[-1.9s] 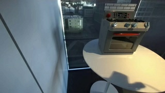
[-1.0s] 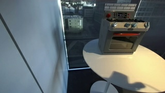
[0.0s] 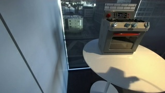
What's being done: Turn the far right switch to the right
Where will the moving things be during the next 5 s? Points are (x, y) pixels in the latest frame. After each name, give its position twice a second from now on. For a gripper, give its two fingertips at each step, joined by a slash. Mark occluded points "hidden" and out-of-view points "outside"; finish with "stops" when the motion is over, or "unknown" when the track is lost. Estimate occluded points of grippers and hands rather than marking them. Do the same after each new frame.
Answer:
gripper: outside outside outside outside outside outside outside/(159, 19) outside/(154, 21) (160, 23)/(150, 21) (157, 24)/(147, 22) (155, 24)/(146, 22)

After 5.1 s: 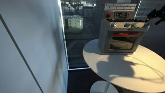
gripper: (155, 25)/(145, 22) (153, 25)/(144, 23) (153, 25)/(143, 23) (151, 25)/(143, 24) (150, 25)/(143, 24) (149, 25)/(144, 24) (150, 25)/(144, 24) (151, 24)/(144, 23) (152, 24)/(143, 22) (150, 24)/(142, 22) (149, 24)/(142, 23)

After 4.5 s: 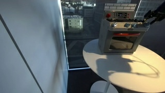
gripper: (150, 24)/(142, 22) (149, 24)/(142, 23) (149, 24)/(144, 23) (148, 24)/(145, 23) (148, 23)/(146, 23) (148, 23)/(146, 23) (148, 23)/(147, 23) (149, 23)/(147, 23) stops

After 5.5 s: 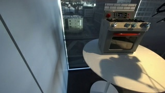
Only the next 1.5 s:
gripper: (156, 22)/(152, 17) outside/(157, 16) outside outside

